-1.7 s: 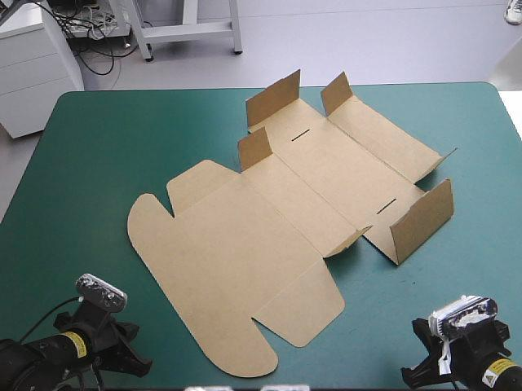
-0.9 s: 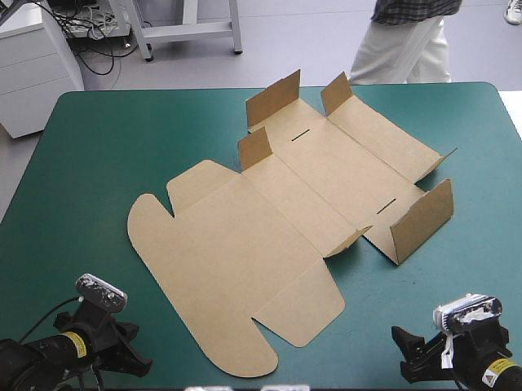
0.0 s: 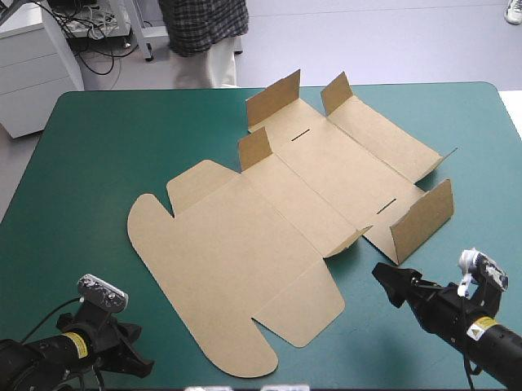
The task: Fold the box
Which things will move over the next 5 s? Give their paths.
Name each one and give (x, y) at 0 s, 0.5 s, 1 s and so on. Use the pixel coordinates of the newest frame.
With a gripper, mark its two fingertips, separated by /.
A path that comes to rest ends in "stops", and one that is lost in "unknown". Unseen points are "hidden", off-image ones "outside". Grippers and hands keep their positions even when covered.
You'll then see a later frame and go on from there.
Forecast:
brown cardboard box: (285, 218) (285, 218) (285, 218) (282, 215) (273, 216) (281, 225) (323, 230) (314, 221) (294, 227) (298, 249) (303, 258)
left gripper: (136, 325)/(140, 328) (136, 325)/(140, 328) (136, 324)/(140, 327) (136, 324)/(141, 327) (136, 321)/(141, 324) (131, 308)/(136, 311) (115, 278)/(120, 281) (106, 267)/(112, 269) stops
right gripper: (373, 272)/(378, 264) (363, 257)/(354, 235) (353, 248)/(337, 223) (345, 245)/(337, 233) (339, 232)/(338, 226) (343, 202)/(342, 195) (364, 158)/(362, 151) (345, 139)/(345, 133) (309, 145)/(309, 138) (294, 168)/(294, 162) (298, 175)/(300, 161)

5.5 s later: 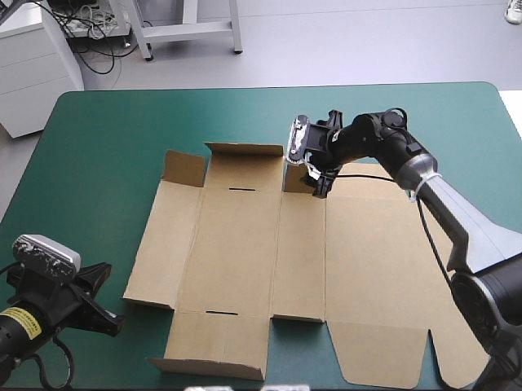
left gripper: (104, 263)/(111, 266) (104, 263)/(111, 266) (104, 263)/(111, 266) (101, 261)/(108, 264) (108, 252)/(114, 255) (126, 225)/(131, 228) (134, 202)/(138, 205) (109, 190)/(111, 196) (92, 184)/(88, 193) (97, 191)/(75, 209) (112, 208)/(80, 228)
right gripper: (303, 181)/(308, 158) (332, 159)/(340, 143) (386, 145)/(391, 137) (433, 145)/(438, 140) (456, 193)/(461, 188) (458, 254)/(463, 249) (459, 300)/(464, 295) (456, 301)/(461, 296) stops

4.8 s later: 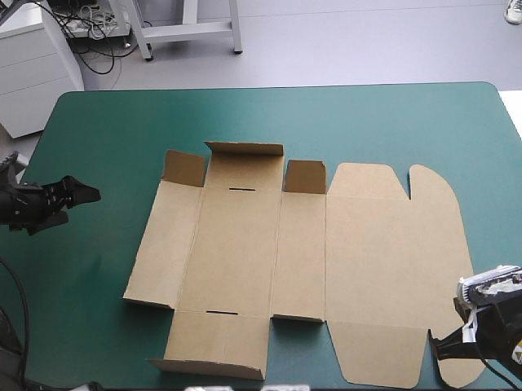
brown cardboard box: (308, 265) (308, 265) (308, 265) (308, 265) (308, 264) (309, 264) (309, 263) (306, 240) (302, 225) (302, 243) (305, 248)
left gripper: (99, 195)/(68, 218) (127, 224)/(94, 242) (165, 243)/(137, 259) (179, 251)/(155, 265) (174, 260)/(169, 266) (174, 263)/(170, 268) (175, 262)/(172, 267) (179, 208)/(176, 213) (179, 166)/(176, 170) (205, 147)/(203, 144) (237, 146)/(236, 141)
right gripper: (454, 302)/(458, 297) (451, 301)/(456, 297) (450, 301)/(455, 296) (450, 301)/(455, 296) (450, 301)/(455, 296) (449, 300)/(454, 296) (450, 300)/(455, 296) (455, 293)/(459, 289) (457, 292)/(462, 288) stops

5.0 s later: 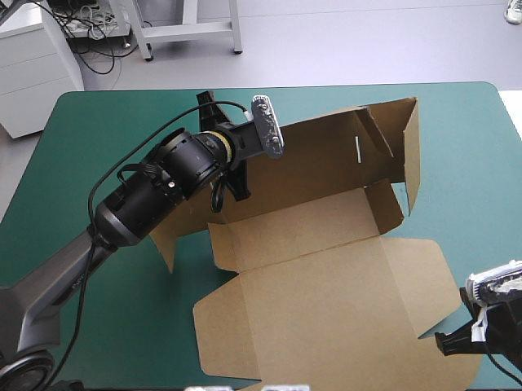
brown cardboard box: (306, 247) (291, 256) (284, 266) (282, 270) (282, 269) (282, 269) (282, 268) stops
left gripper: (237, 145)/(235, 140) (247, 157)/(246, 151) (244, 174)/(244, 168) (245, 181)/(245, 176) (247, 180)/(247, 175) (246, 180)/(246, 174) (245, 179)/(245, 173) stops
right gripper: (459, 291)/(464, 287) (459, 291)/(464, 287) (459, 290)/(464, 286) (459, 288)/(463, 284) (459, 282)/(464, 278) (442, 249)/(445, 243) (422, 189)/(423, 177) (403, 140)/(404, 108) (396, 129)/(401, 105) (384, 143)/(388, 120) (377, 164)/(381, 144)

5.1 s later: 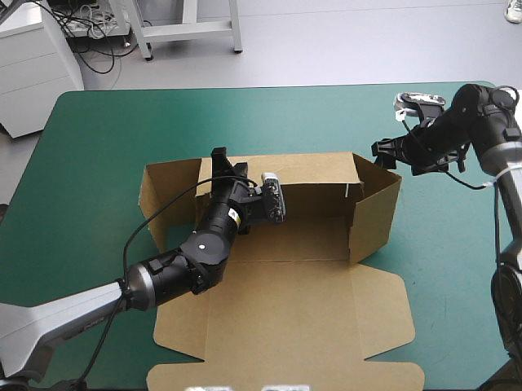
brown cardboard box: (278, 266) (277, 266) (275, 265) (275, 264) (276, 264) (275, 263) (274, 263) (274, 262) (279, 265) (288, 267) (298, 268)
left gripper: (241, 178)/(241, 172) (240, 178)/(240, 172) (239, 178)/(239, 172) (239, 178)/(239, 172) (239, 178)/(239, 172) (238, 178)/(238, 172) (237, 178)/(237, 172) (236, 179)/(235, 172) (242, 195)/(239, 171) (252, 218)/(245, 173) (260, 235)/(245, 183)
right gripper: (376, 167)/(380, 148) (375, 187)/(375, 173) (365, 208)/(364, 199) (353, 215)/(353, 207) (343, 219)/(342, 212) (335, 220)/(333, 213) (333, 216)/(330, 210) (338, 209)/(340, 203) (341, 206)/(346, 200) (341, 204)/(348, 198) (345, 201)/(351, 196)

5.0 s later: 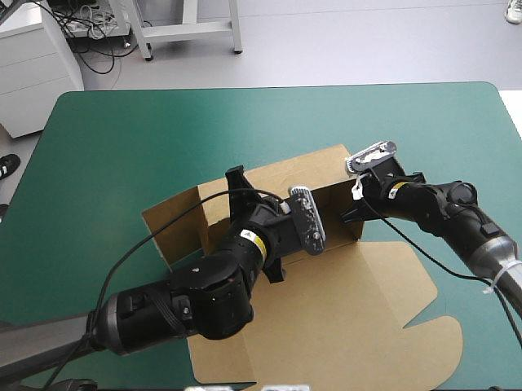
brown cardboard box: (299, 268) (309, 262) (309, 264) (305, 260) (301, 256) (294, 254) stops
left gripper: (261, 236)/(245, 183) (202, 175)/(164, 136) (91, 176)/(54, 167) (83, 183)/(58, 177) (75, 190)/(62, 187) (72, 193)/(64, 191) stops
right gripper: (345, 200)/(352, 195) (364, 192)/(370, 187) (364, 194)/(371, 189) (358, 182)/(365, 178) (351, 171)/(359, 168) (340, 175)/(348, 171) (333, 170)/(338, 164) (339, 158)/(344, 153) (345, 154)/(351, 151) (335, 171)/(341, 169) (333, 183)/(338, 181)

